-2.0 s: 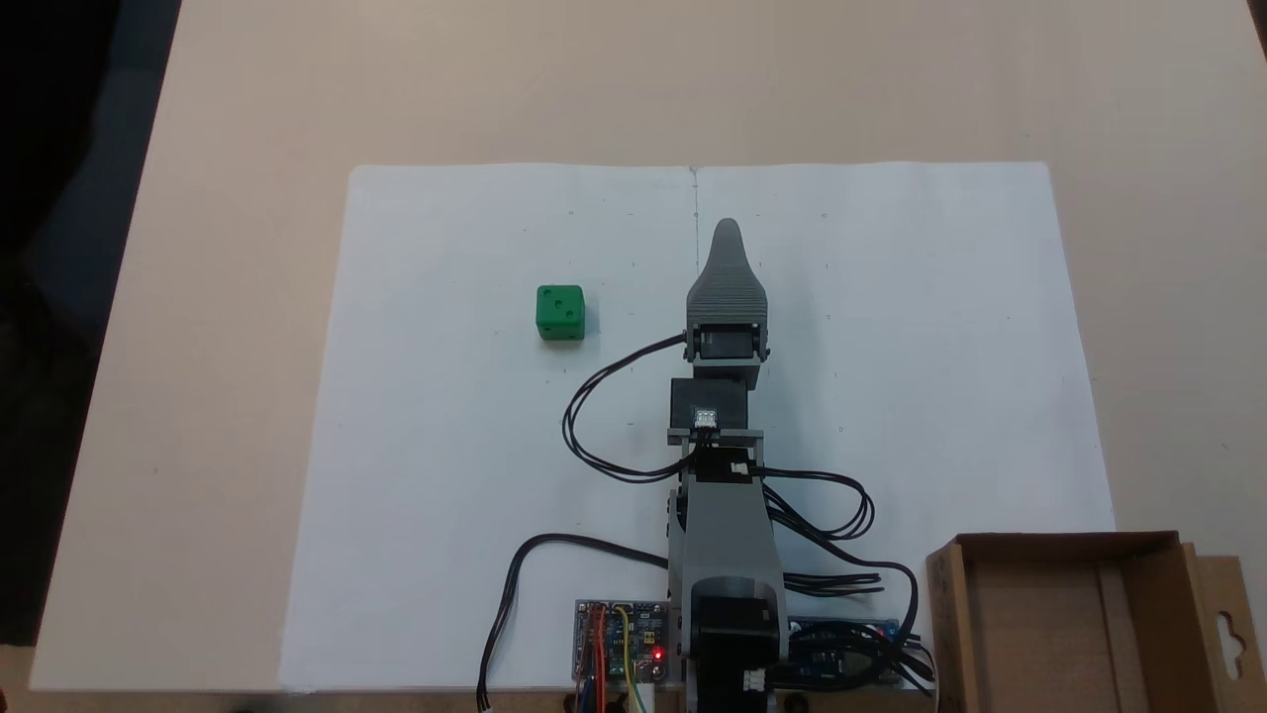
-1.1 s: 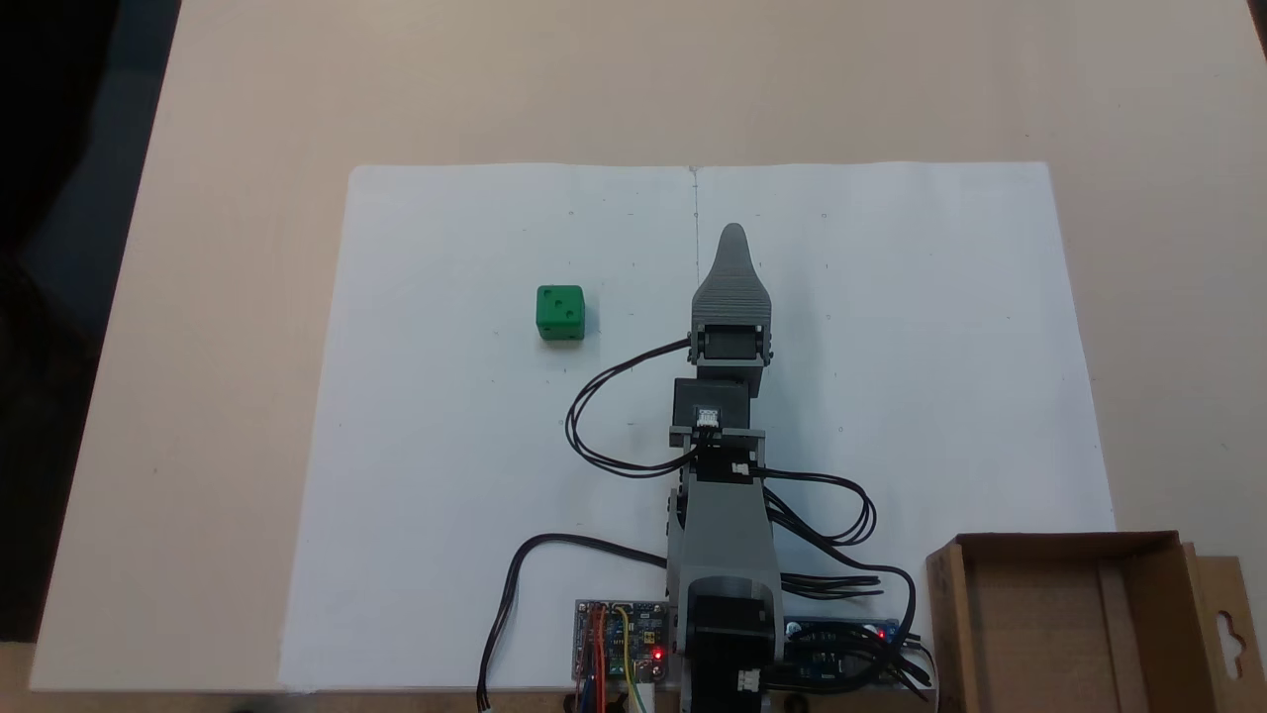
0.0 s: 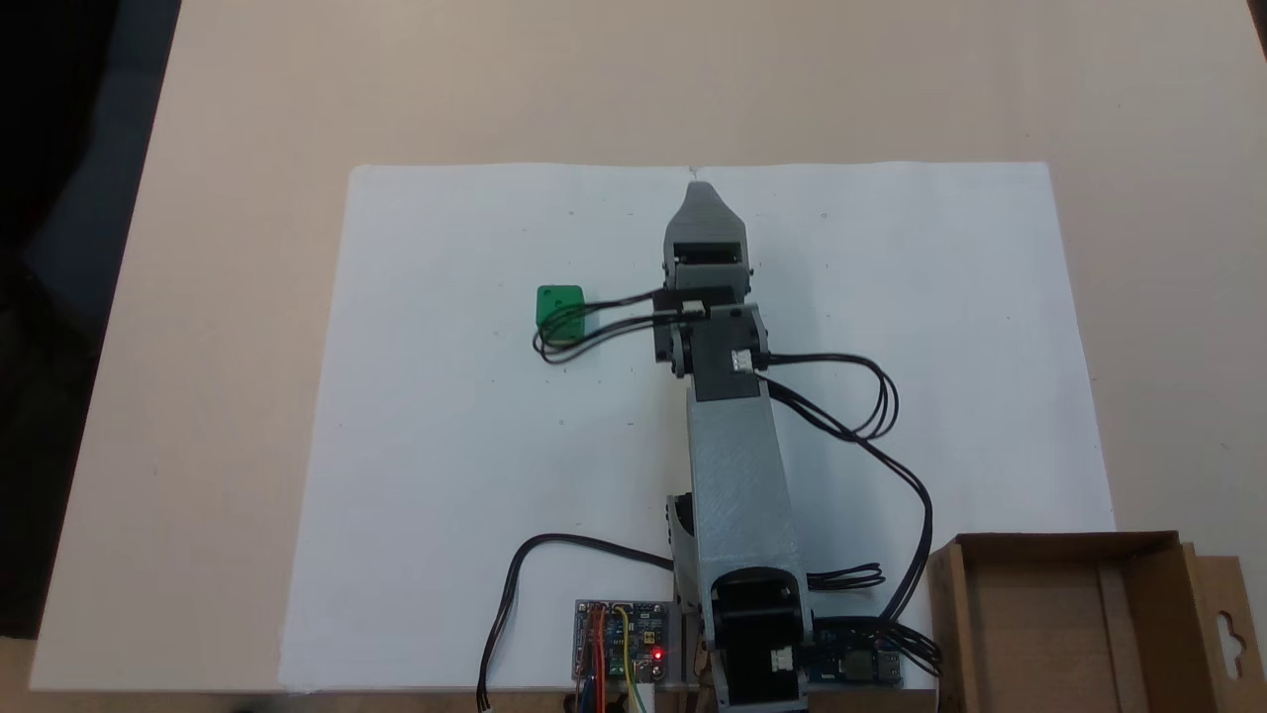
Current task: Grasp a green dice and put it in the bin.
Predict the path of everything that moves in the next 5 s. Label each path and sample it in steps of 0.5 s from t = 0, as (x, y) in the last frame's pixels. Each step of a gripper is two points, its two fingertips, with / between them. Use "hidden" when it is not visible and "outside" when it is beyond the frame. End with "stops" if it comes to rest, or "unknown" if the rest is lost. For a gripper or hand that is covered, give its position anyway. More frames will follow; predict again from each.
gripper: (689, 157)/(681, 224) (634, 212)/(628, 279) (604, 207)/(591, 273) (574, 235)/(565, 297) (554, 240)/(547, 300) (548, 242)/(541, 301) (544, 249)/(537, 305) (544, 254)/(538, 309) (550, 259)/(543, 313) (550, 267)/(544, 313) (550, 270)/(544, 313)

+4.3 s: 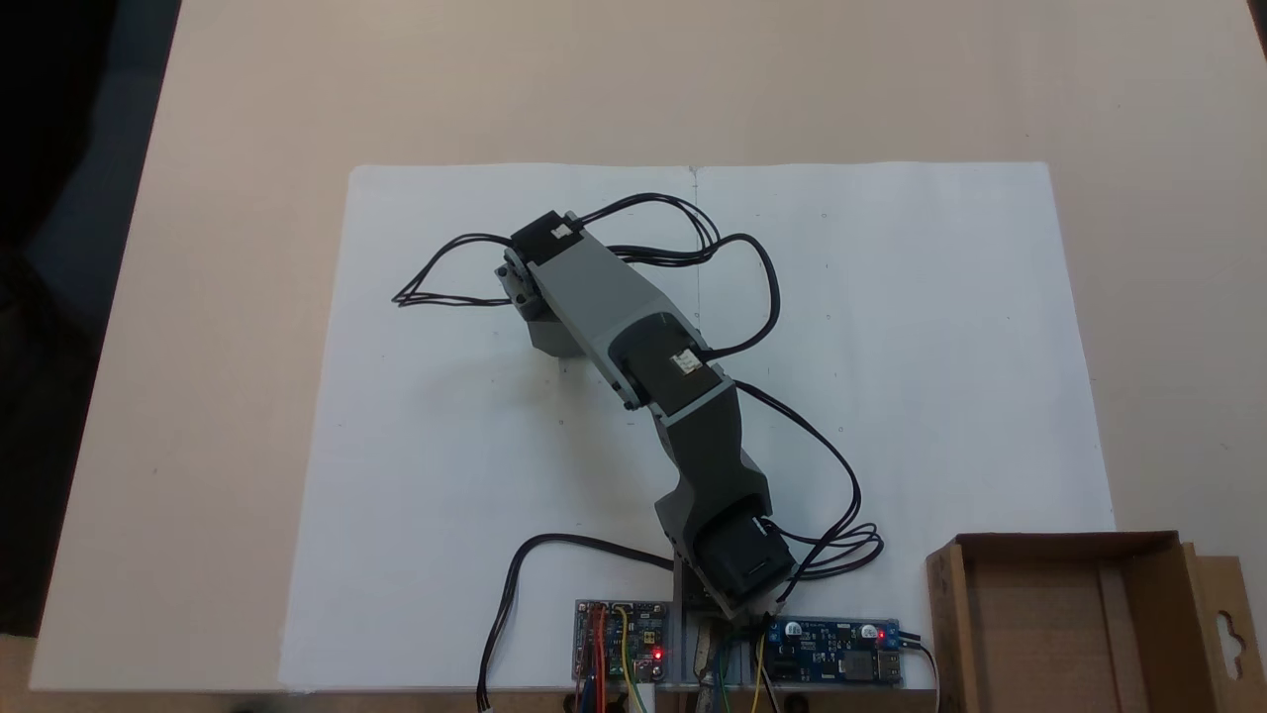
gripper: (551, 265)/(544, 313) (550, 269)/(544, 313) (549, 277)/(544, 313) (554, 280)/(549, 310) (615, 211)/(602, 242) (765, 145)/(741, 176) (1046, 239)/(1009, 262) (1222, 494)/(1171, 498) (1238, 638)/(1185, 635) (1207, 648)/(1155, 646) (1237, 637)/(1137, 636)

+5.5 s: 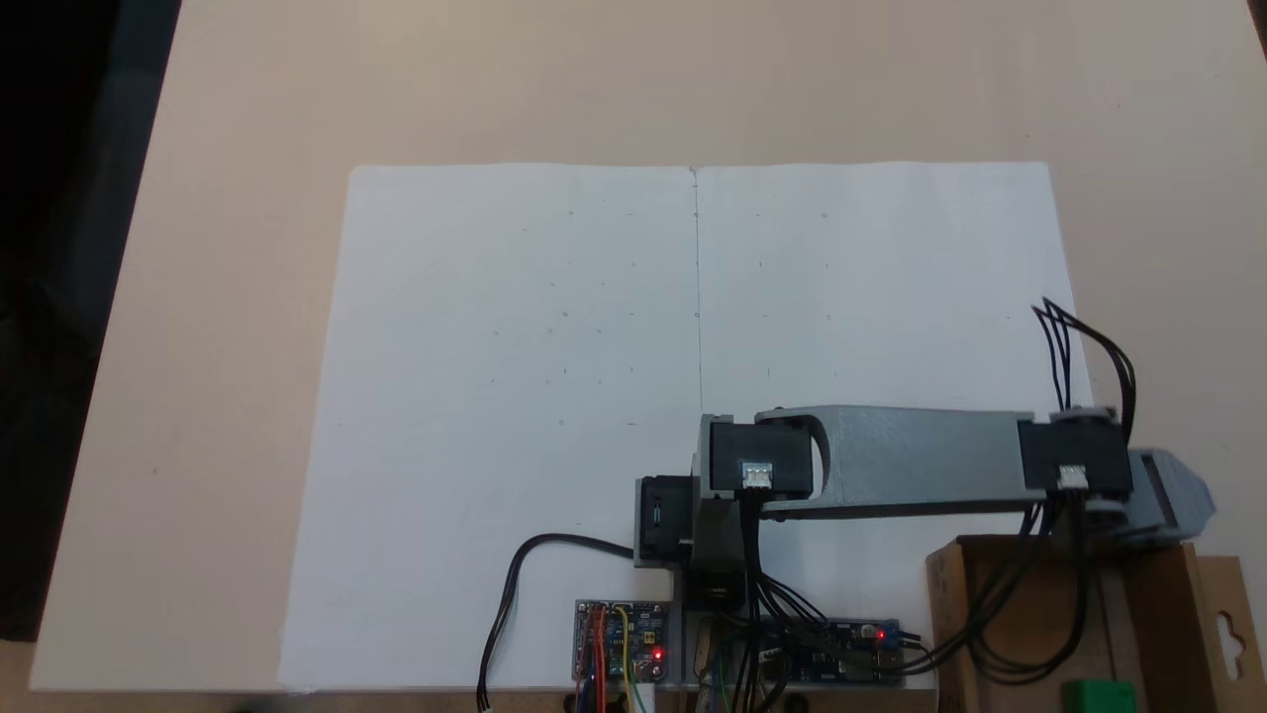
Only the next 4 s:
gripper: (1251, 495)/(1154, 516) (1167, 266)/(1087, 314) (936, 78)/(898, 152) (761, 73)/(749, 147) (740, 165)/(729, 229) (729, 235)/(720, 289) (731, 237)/(722, 279) (734, 230)/(724, 268) (734, 230)/(724, 266)

